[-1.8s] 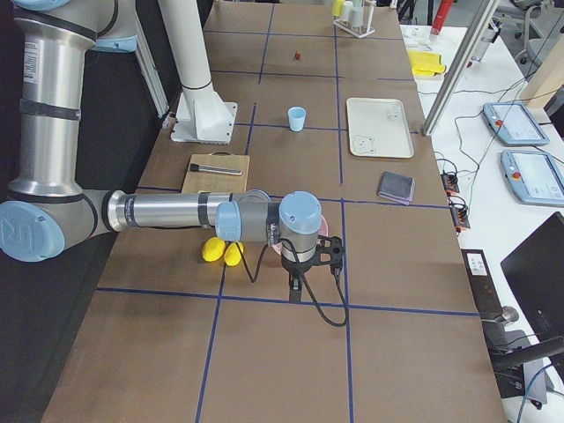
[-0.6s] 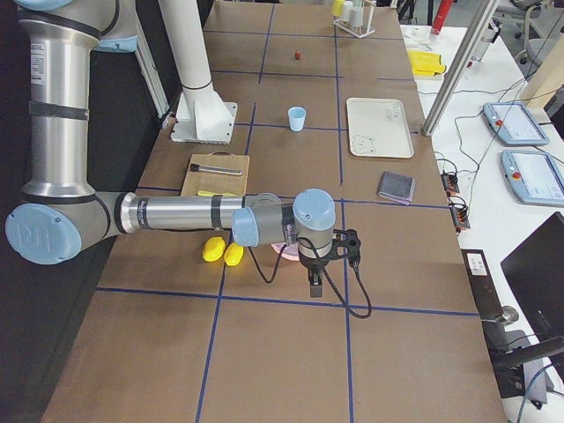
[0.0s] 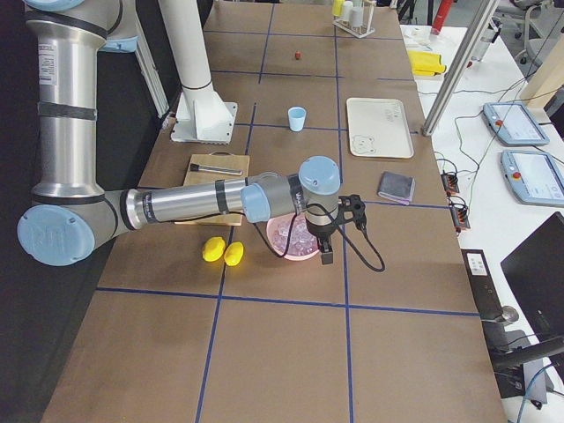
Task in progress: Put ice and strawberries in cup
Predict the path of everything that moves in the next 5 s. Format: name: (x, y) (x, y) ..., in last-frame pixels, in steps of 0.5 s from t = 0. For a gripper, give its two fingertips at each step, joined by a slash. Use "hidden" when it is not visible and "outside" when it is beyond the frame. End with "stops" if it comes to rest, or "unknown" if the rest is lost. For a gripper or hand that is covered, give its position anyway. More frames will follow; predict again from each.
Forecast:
clear ice cube: (284, 241) (284, 241) (284, 241) (284, 241) (284, 241) (284, 241) (284, 240) (284, 235) (292, 215) (303, 190) (303, 163)
black two-finger gripper: (327, 263)/(327, 260) (310, 236)/(310, 231) (302, 235)/(303, 231) (295, 238)/(296, 233) (288, 240)/(289, 236) (285, 242)/(286, 238) (283, 241)/(285, 238) (281, 236)/(287, 235) (289, 216)/(296, 215) (300, 192)/(307, 190) (300, 164)/(306, 162)

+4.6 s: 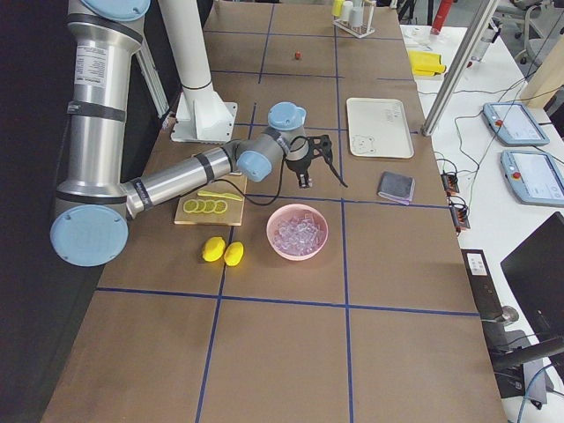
clear ice cube: (305, 186) (302, 158) (300, 129) (297, 101) hidden hidden hidden hidden hidden hidden hidden
black two-finger gripper: (301, 188)/(309, 186) (300, 159)/(306, 157) (298, 131)/(302, 128) (296, 102)/(298, 99) (297, 103)/(298, 100) (297, 105)/(299, 102) (298, 107)/(300, 105) (308, 129)/(311, 124) (316, 153)/(320, 147) (313, 181)/(318, 175) (310, 208)/(315, 203)

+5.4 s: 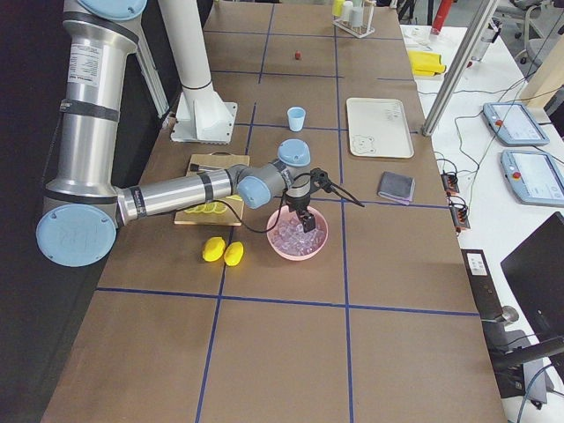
black two-finger gripper: (307, 231)/(313, 226) (309, 241)/(315, 236) (310, 245)/(317, 240) (312, 244)/(319, 239) (313, 241)/(319, 237) (314, 239)/(320, 234) (312, 244)/(318, 239) stops

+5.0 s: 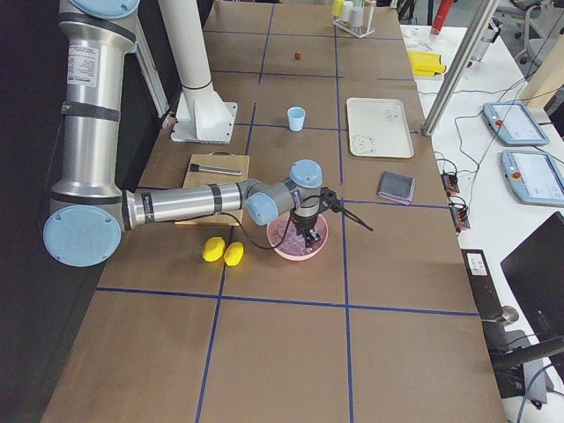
clear ice cube: (314, 241) (313, 238) (313, 235) (316, 211) (323, 165) (311, 124) (300, 103) (296, 106) (293, 108) hidden hidden
black two-finger gripper: (311, 244)/(318, 240) (310, 241)/(317, 237) (310, 237)/(317, 233) (313, 212)/(320, 209) (320, 166)/(327, 163) (309, 125)/(313, 122) (299, 104)/(301, 101) (295, 107)/(297, 104) (293, 108)/(295, 105) (294, 110)/(297, 106) (299, 113)/(302, 109)

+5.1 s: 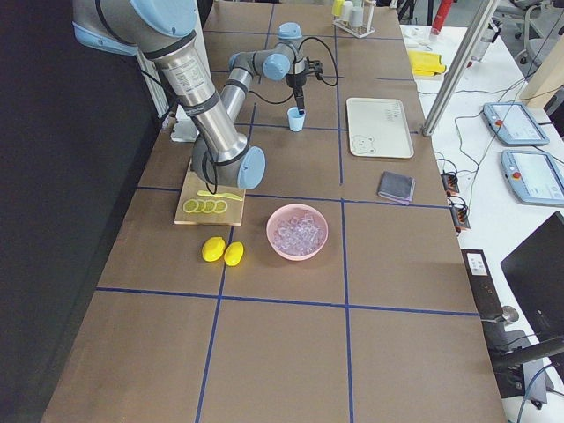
black two-finger gripper: (300, 114)/(303, 110) (307, 141)/(310, 137) (313, 168)/(318, 164) (319, 196)/(325, 191) (314, 216)/(320, 212) (311, 232)/(317, 228) (312, 236)/(318, 232) (312, 237)/(318, 232) (312, 237)/(318, 233) (309, 236)/(316, 233) (306, 233)/(313, 229)

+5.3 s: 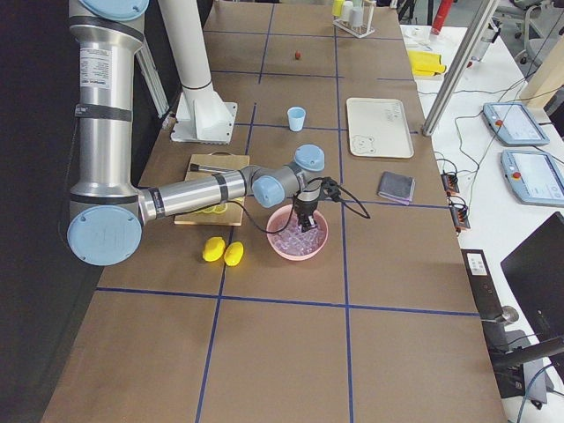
clear ice cube: (308, 229) (311, 216) (310, 184) (308, 149) (306, 118) (299, 113) (293, 108) hidden hidden hidden hidden
black two-finger gripper: (305, 231)/(312, 227) (307, 217)/(314, 213) (307, 185)/(313, 181) (306, 151)/(310, 147) (305, 119)/(308, 116) (298, 114)/(300, 111) (292, 109)/(294, 107) (293, 111)/(296, 108) (301, 112)/(304, 109) (334, 119)/(337, 115) (371, 162)/(378, 157)

